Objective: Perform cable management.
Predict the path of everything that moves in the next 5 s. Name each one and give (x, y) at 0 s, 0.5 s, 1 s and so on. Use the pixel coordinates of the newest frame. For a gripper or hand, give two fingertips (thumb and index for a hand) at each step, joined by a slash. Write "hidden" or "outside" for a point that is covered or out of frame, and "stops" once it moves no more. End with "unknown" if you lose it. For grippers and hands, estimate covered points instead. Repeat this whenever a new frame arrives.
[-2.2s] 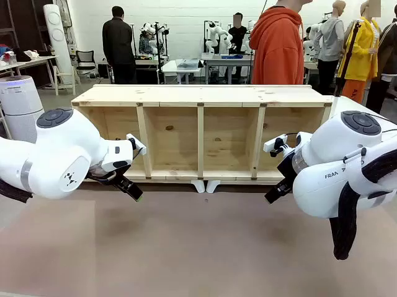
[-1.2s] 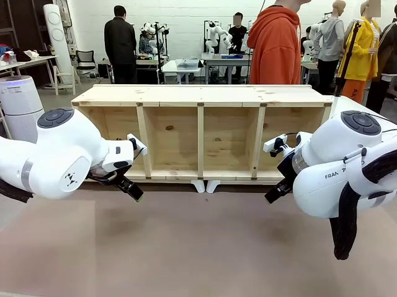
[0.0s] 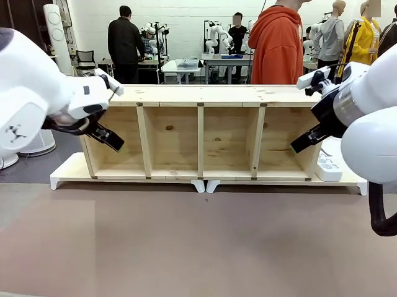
robot's left gripper: (120, 148)/(95, 134) (100, 132)/(71, 118) (85, 124)/(52, 111) (88, 127)/(55, 114) stops
robot's right gripper: (321, 135)/(294, 149) (345, 119)/(313, 131) (356, 115)/(322, 127) stops

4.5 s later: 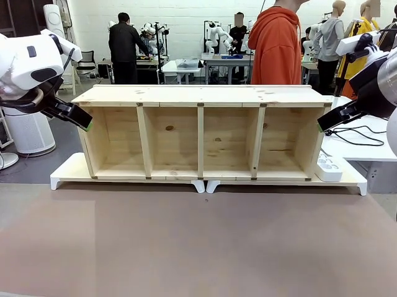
black power cable with plug: (354, 134) (354, 133) (355, 133) (344, 122) (238, 74) (152, 62) hidden hidden hidden hidden hidden
hand on the left: outside outside outside (308, 62)/(315, 66) (201, 42)/(200, 39) (104, 37)/(98, 34) outside outside outside outside outside
hand on the right: outside outside outside (320, 90)/(321, 95) (265, 85)/(264, 89) (210, 83)/(209, 87) outside outside outside outside outside

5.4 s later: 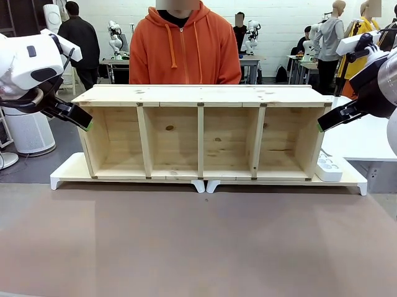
black power cable with plug: hidden hidden (169, 186) (171, 192) (171, 199) (169, 200) (170, 202) stops
robot's right gripper: (355, 115)/(321, 127) (355, 115)/(321, 127) (355, 115)/(321, 127) (355, 115)/(321, 127) (355, 115)/(321, 127) (355, 115)/(321, 127) (355, 115)/(321, 127) (355, 115)/(321, 127) (355, 115)/(321, 127) (322, 114)/(292, 127) (285, 116)/(260, 129)

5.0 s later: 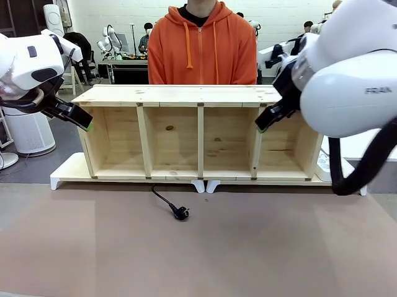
robot's right gripper: (285, 116)/(260, 129) (245, 123)/(223, 136) (222, 136)/(202, 150) (213, 152)/(194, 166) (197, 162)/(179, 176) (191, 166)/(174, 180) (191, 166)/(174, 180) (185, 172)/(169, 186) (180, 183)/(164, 196) (177, 195)/(162, 207) (176, 198)/(161, 211)

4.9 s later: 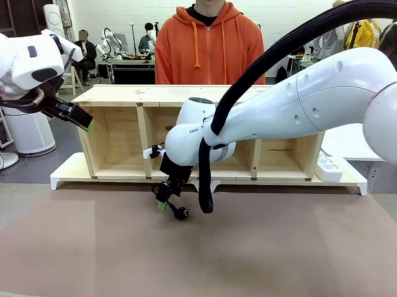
black power cable with plug: (172, 205) (172, 205) (172, 205) (172, 205) (172, 205) (172, 206) (173, 206) (174, 206) (182, 207) (189, 209) (195, 214)
robot's right gripper: (176, 197)/(161, 209) (176, 203)/(162, 215) (175, 206)/(165, 215) (173, 210)/(168, 214) (170, 212)/(170, 212) (172, 211)/(169, 214) (172, 211)/(169, 214) (173, 211)/(171, 214) (182, 215)/(179, 218) (191, 214)/(187, 218) (197, 216)/(193, 220)

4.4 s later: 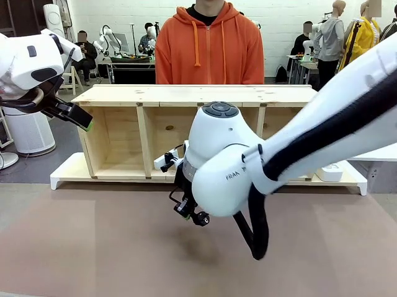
black power cable with plug: (187, 209) (194, 213) (200, 218) (206, 220) (214, 218) (224, 195) (239, 171) (253, 158) (275, 153) (283, 156) (290, 158)
robot's right gripper: (189, 215)/(185, 218) (196, 215)/(192, 219) (206, 225)/(201, 228) (207, 225)/(202, 228) (216, 229)/(211, 232) (234, 198)/(229, 200) (261, 178)/(255, 179) (293, 156)/(286, 157) (329, 149)/(321, 148) (353, 144)/(345, 143) (354, 152)/(347, 150)

